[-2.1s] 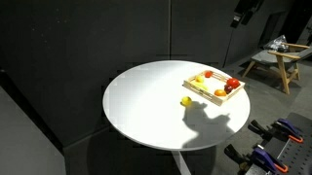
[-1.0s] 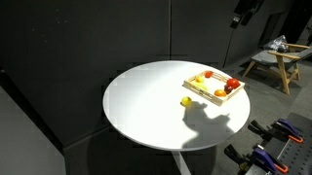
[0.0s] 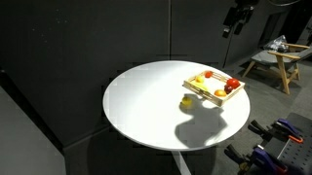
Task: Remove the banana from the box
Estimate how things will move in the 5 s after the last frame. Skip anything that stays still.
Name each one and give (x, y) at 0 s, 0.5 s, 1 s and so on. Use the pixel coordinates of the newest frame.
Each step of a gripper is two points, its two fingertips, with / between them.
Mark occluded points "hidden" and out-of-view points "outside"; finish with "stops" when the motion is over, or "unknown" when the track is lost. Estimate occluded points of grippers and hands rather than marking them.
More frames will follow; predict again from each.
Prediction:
gripper: (237, 35)/(226, 38) (232, 40)/(221, 43) (228, 44)/(217, 47) (227, 49)/(216, 52) (226, 54)/(215, 57) (225, 59)/(215, 63) (225, 63)/(214, 66) stops

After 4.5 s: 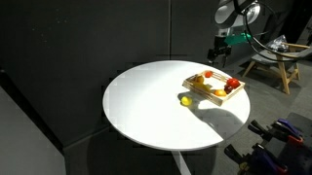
gripper: (224, 63)/(212, 66) (223, 64)/(212, 67) (220, 65)/(209, 69) (216, 69)/(205, 72) (213, 71)/(203, 74) (213, 72)/(204, 76) (212, 75)/(203, 79) (211, 78)/(202, 82) (210, 80)/(201, 84) (208, 81)/(200, 85) (208, 83)/(199, 87)

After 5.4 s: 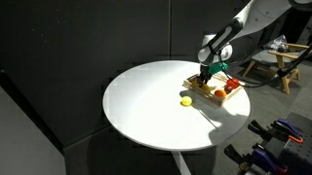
yellow banana: (201, 86) (202, 84) (202, 79) (202, 75) (202, 72) (201, 70) (198, 72) (198, 74) (198, 74) (198, 75) (195, 77)
gripper: (205, 85)/(201, 87) (205, 84)/(201, 86) (205, 78)/(201, 80) (206, 73)/(202, 75) (206, 68)/(202, 70) (205, 68)/(201, 70) (202, 71)/(199, 74) (202, 73)/(198, 75) (202, 74)/(199, 76) (202, 74)/(199, 76) (199, 75)/(196, 78)

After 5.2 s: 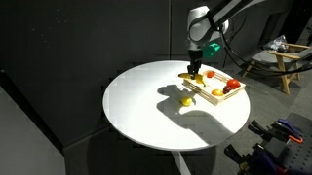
yellow banana: (193, 77) (189, 81) (184, 85) (180, 89) (183, 95) (186, 100) (189, 105) (193, 108) (195, 111) stops
gripper: (196, 76)/(194, 78) (190, 78)/(187, 80) (184, 82)/(181, 85) (182, 87)/(180, 91) (185, 93)/(184, 96) (187, 97)/(186, 102) (189, 101)/(188, 106) (193, 105)/(192, 110) (196, 108)/(195, 112) (196, 107)/(195, 112) (196, 103)/(194, 112)

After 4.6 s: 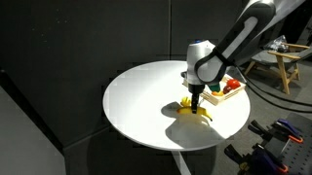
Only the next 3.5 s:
gripper: (196, 107)/(195, 112) (196, 102)/(194, 112) (198, 95)/(195, 104) (201, 86)/(195, 94) (206, 80)/(196, 87) (210, 74)/(199, 81) (212, 65)/(201, 72) (217, 63)/(205, 69)

